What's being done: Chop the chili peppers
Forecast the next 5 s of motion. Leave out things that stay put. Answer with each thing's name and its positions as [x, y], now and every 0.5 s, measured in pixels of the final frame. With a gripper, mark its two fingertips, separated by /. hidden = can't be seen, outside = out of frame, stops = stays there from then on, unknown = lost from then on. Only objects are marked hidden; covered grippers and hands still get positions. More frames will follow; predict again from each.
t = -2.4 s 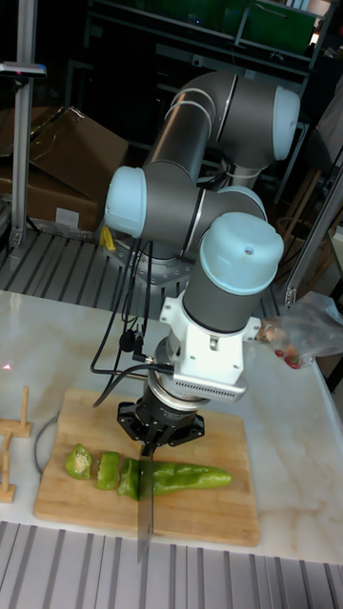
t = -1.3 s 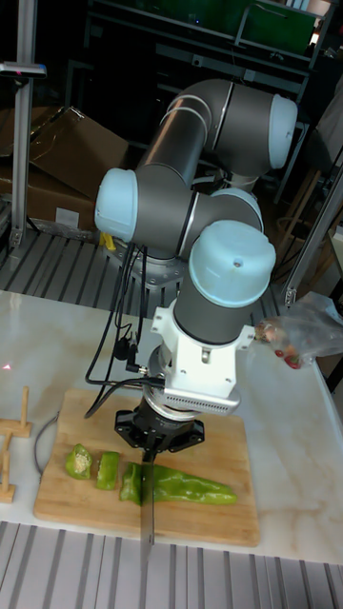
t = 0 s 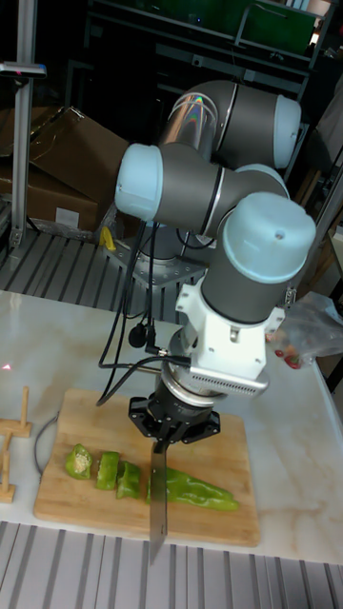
steel kitchen knife: [159, 490] [171, 488] [181, 487] [180, 488] [181, 488] [182, 487] [183, 487] [182, 488] [181, 488] stops
black two-finger gripper: [155, 451]/[163, 452] [167, 450]/[175, 452] [177, 450]/[184, 451] [176, 452]/[184, 453] [176, 452]/[183, 453] [175, 451]/[183, 452] [175, 450]/[182, 451] [173, 451]/[180, 451] [171, 451]/[178, 451] [170, 452]/[177, 452] [169, 453]/[176, 453]

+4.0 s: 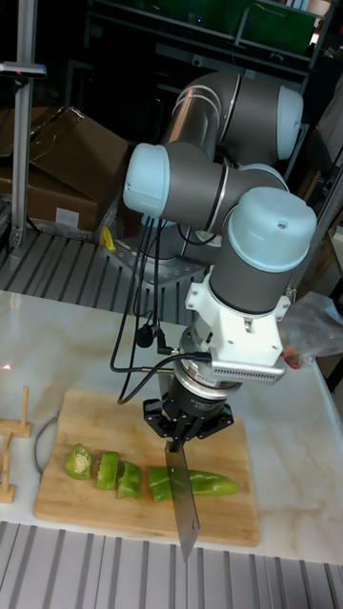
black two-finger gripper: [171, 451]/[178, 451] [170, 452]/[177, 452] [169, 453]/[176, 453] [168, 454]/[176, 454] [171, 453]/[178, 453] [172, 453]/[180, 452] [168, 455]/[176, 455] [167, 457]/[174, 456] stops

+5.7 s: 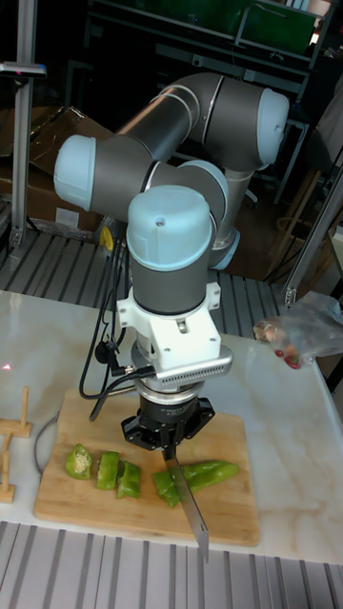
steel kitchen knife: [185, 492] [189, 489] [192, 488] [190, 492] [189, 494] [189, 496] [189, 496] [190, 497] [190, 499] stops
black two-finger gripper: [166, 459]/[174, 458] [169, 456]/[176, 455] [171, 455]/[178, 453] [170, 458]/[178, 456] [169, 460]/[176, 458] [168, 462]/[175, 460] [168, 463]/[175, 461] [167, 464]/[175, 462] [168, 466]/[176, 464] stops

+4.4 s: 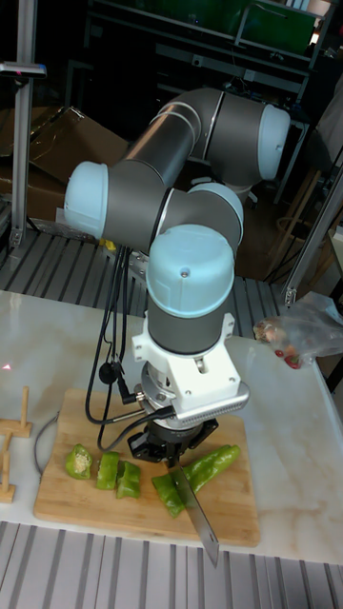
steel kitchen knife: [191, 500] [190, 500] [190, 500] [190, 500] [186, 497] [182, 494] [178, 490] [174, 484] [171, 481] stops
long green chili pepper: [194, 477] [194, 477] [195, 478] [195, 478] [193, 477] [192, 477] [190, 476] [188, 475] stops
black two-finger gripper: [169, 467]/[177, 465] [170, 467]/[178, 465] [171, 466]/[178, 464] [171, 466]/[179, 464] [170, 462]/[178, 461] [169, 458]/[176, 457] [166, 454]/[174, 453] [163, 448]/[170, 448] [160, 446]/[167, 445] [159, 447]/[166, 446] [159, 448]/[166, 448]

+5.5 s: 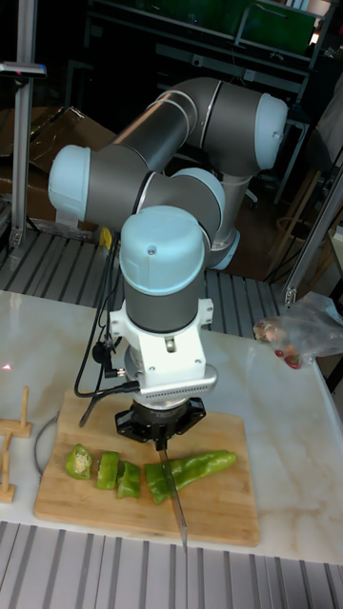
steel kitchen knife: [171, 483] [172, 484] [170, 485] [166, 485] [162, 486] [159, 489] [158, 494] [157, 499] [157, 502] [158, 505] [160, 507]
long green chili pepper: [188, 473] [187, 471] [185, 472] [183, 475] [180, 478] [179, 481] [179, 483] [179, 485] [180, 487] [182, 489] [184, 493]
black two-finger gripper: [158, 450]/[165, 449] [157, 451]/[164, 450] [155, 452]/[162, 451] [152, 452]/[159, 451] [149, 452]/[157, 451] [148, 454]/[156, 454] [149, 459]/[157, 458] [150, 463]/[158, 463] [152, 465]/[159, 466] [155, 467]/[162, 467] [158, 469]/[165, 469]

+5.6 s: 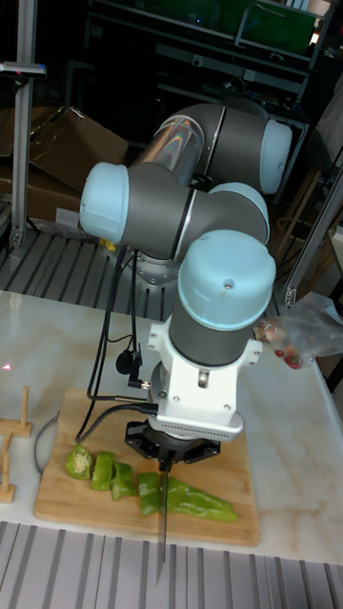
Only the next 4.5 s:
steel kitchen knife: [163, 510] [164, 504] [165, 499] [165, 499] [165, 501] [164, 506] [163, 506] [160, 501] [162, 498] [166, 498]
long green chili pepper: [186, 498] [192, 499] [198, 500] [199, 500] stops
black two-finger gripper: [161, 471]/[169, 471] [162, 466]/[170, 466] [163, 460]/[171, 461] [163, 461]/[171, 462] [163, 464]/[171, 465] [163, 469]/[170, 470] [162, 468]/[169, 470] [160, 464]/[168, 465] [163, 461]/[170, 462] [166, 460]/[174, 461]

